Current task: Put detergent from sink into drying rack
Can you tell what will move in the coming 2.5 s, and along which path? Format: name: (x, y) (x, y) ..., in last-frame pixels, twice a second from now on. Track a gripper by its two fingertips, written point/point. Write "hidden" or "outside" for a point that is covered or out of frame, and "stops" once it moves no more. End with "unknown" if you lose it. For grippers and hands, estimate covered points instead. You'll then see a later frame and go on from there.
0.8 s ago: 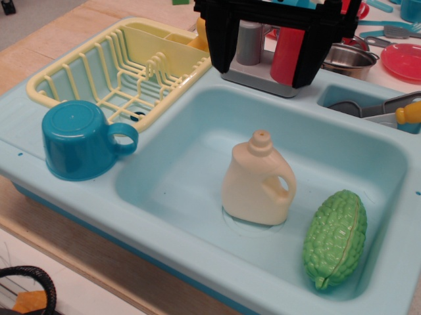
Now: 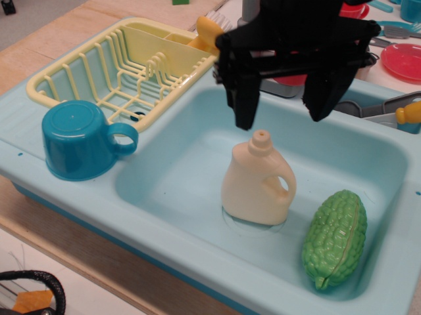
cream detergent bottle: (258, 183) (258, 183) (254, 188) (230, 154) (158, 61) (120, 78)
black robot gripper: (244, 128)/(318, 119) (257, 159)/(311, 133) (258, 198)/(295, 172) (234, 175)/(266, 157) (154, 71)/(190, 58) (88, 21)/(143, 7)

